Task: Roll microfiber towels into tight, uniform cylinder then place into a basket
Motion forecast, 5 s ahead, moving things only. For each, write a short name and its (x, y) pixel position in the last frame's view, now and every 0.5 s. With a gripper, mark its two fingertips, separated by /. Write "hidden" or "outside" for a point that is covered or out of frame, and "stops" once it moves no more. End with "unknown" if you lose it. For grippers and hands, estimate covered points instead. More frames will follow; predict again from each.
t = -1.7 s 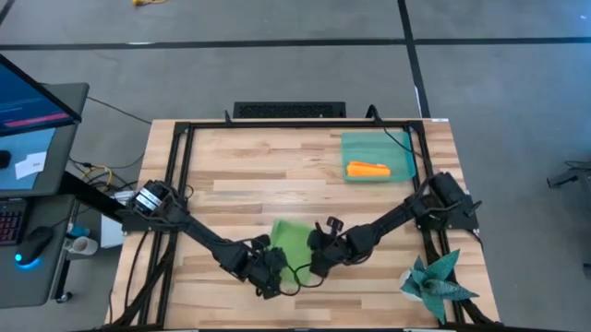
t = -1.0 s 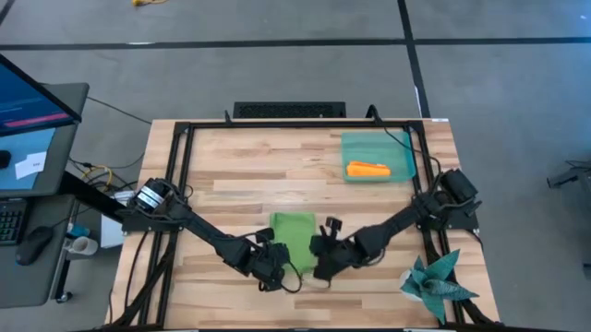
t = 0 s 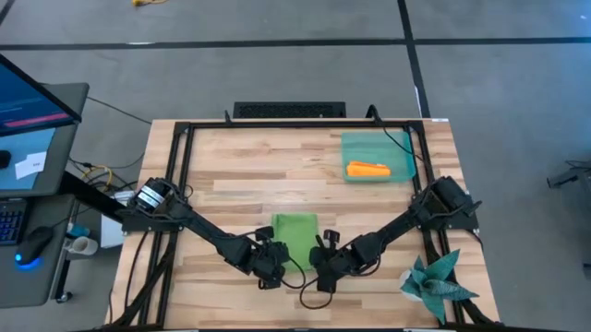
robot's left gripper: (281, 254)/(282, 259) (272, 247)/(273, 254) (267, 263)/(267, 270) (266, 272)/(265, 284) (274, 267)/(271, 278) (277, 264)/(274, 275) (277, 263)/(273, 278) (281, 261)/(277, 276) (278, 263)/(277, 270) (281, 270)/(281, 271) (288, 274)/(288, 274)
robot's right gripper: (313, 262)/(313, 261) (321, 255)/(321, 254) (321, 279)/(321, 277) (312, 281)/(312, 272) (311, 283)/(309, 267) (310, 283)/(307, 268) (310, 279)/(307, 264) (312, 279)/(309, 264) (313, 279)/(310, 264) stops

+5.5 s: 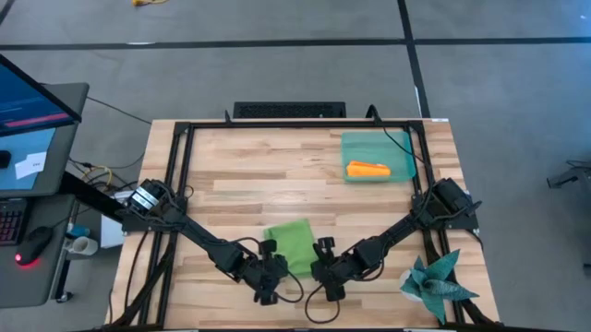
green microfiber towel: (291, 250) (297, 264) (294, 259) (291, 255) (288, 252) (287, 250) (288, 249) (289, 245) stops
robot's left gripper: (286, 275)/(286, 275) (279, 286)/(279, 286) (277, 286)/(277, 286) (270, 280)/(270, 286) (272, 283)/(271, 290) (284, 291)/(282, 299) (285, 276)/(284, 283) (280, 261)/(279, 268) stops
robot's right gripper: (315, 274)/(314, 266) (316, 291)/(316, 289) (313, 278)/(313, 277) (311, 274)/(312, 274) (309, 270)/(309, 269) (307, 268)/(308, 267) (308, 268)/(308, 267) (308, 269)/(309, 267) (311, 265)/(314, 257) (313, 281)/(311, 270) (303, 272)/(303, 272)

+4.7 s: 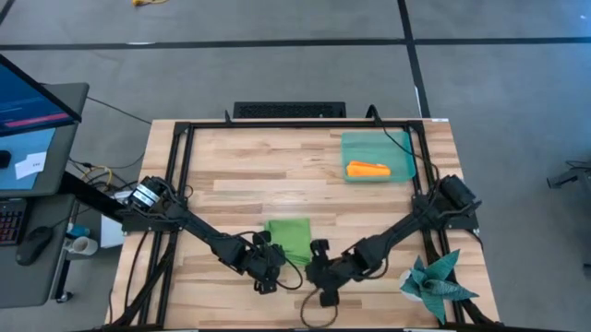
robot's right gripper: (306, 281)/(305, 272) (304, 271)/(304, 270) (301, 260)/(302, 260) (302, 255)/(302, 255) (303, 256)/(303, 255) (303, 256)/(303, 256) (303, 256)/(303, 256) (303, 256)/(303, 256) (304, 260)/(304, 259) (307, 261)/(307, 256) (325, 262)/(325, 256)

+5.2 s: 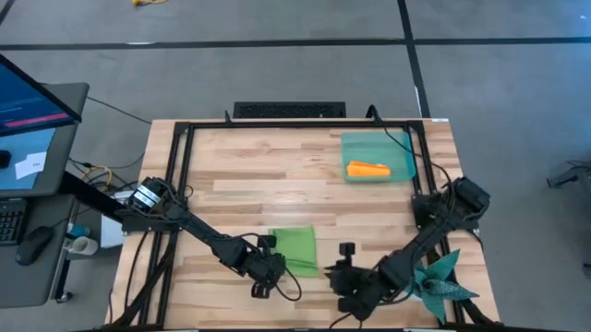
green microfiber towel: (294, 253) (294, 254) (294, 254) (295, 256) (294, 257) (293, 258) (293, 258) (292, 259) (297, 267) stops
robot's left gripper: (276, 270)/(276, 271) (279, 273)/(279, 274) (279, 273)/(279, 274) (281, 276)/(281, 277) (280, 277)/(280, 278) (281, 278)/(281, 278) (280, 278)/(280, 279) (279, 282)/(279, 283) (279, 286)/(279, 287) (278, 291)/(278, 292) (276, 290)/(276, 291)
robot's right gripper: (325, 271)/(325, 265) (314, 280)/(313, 274) (316, 283)/(314, 270) (317, 280)/(315, 269) (322, 276)/(320, 263) (315, 287)/(313, 274) (313, 281)/(310, 270) (311, 277)/(310, 268) (316, 283)/(316, 282) (319, 293)/(319, 291) (310, 275)/(310, 274)

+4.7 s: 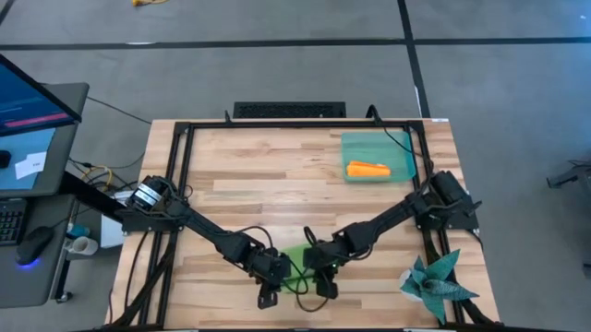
green microfiber towel: (299, 268) (296, 265) (299, 265) (301, 267) (307, 282) (303, 271) stops
robot's left gripper: (278, 291)/(278, 292) (275, 286)/(275, 287) (279, 287)/(279, 288) (278, 278)/(278, 279) (269, 297)/(269, 298) (281, 291)/(281, 291) (286, 282)/(284, 292) (288, 278)/(284, 290) (284, 274)/(282, 282) (283, 274)/(282, 280) (283, 277)/(279, 288)
robot's right gripper: (315, 283)/(315, 283) (309, 273)/(309, 273) (319, 286)/(319, 286) (318, 282)/(318, 282) (327, 300)/(327, 299) (321, 289)/(321, 289) stops

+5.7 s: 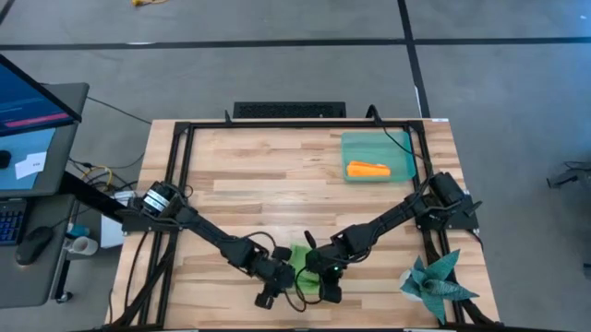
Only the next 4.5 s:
green microfiber towel: (304, 269) (307, 276) (305, 281) (301, 281) (299, 280) (297, 279) (298, 277) stops
robot's left gripper: (286, 280)/(283, 291) (285, 287)/(284, 289) (282, 309)/(282, 309) (280, 305)/(280, 305) (279, 296)/(279, 301) (277, 290)/(276, 298) (287, 303)/(284, 312) (290, 285)/(288, 293) (286, 276)/(285, 284) (285, 278)/(285, 286)
robot's right gripper: (321, 289)/(321, 288) (325, 295)/(325, 295) (330, 307)/(330, 307) (323, 289)/(323, 289) (322, 288)/(322, 288) (318, 285)/(318, 284) (316, 283)/(316, 283) (317, 285)/(317, 285) (318, 288)/(318, 287) (317, 291)/(317, 285)

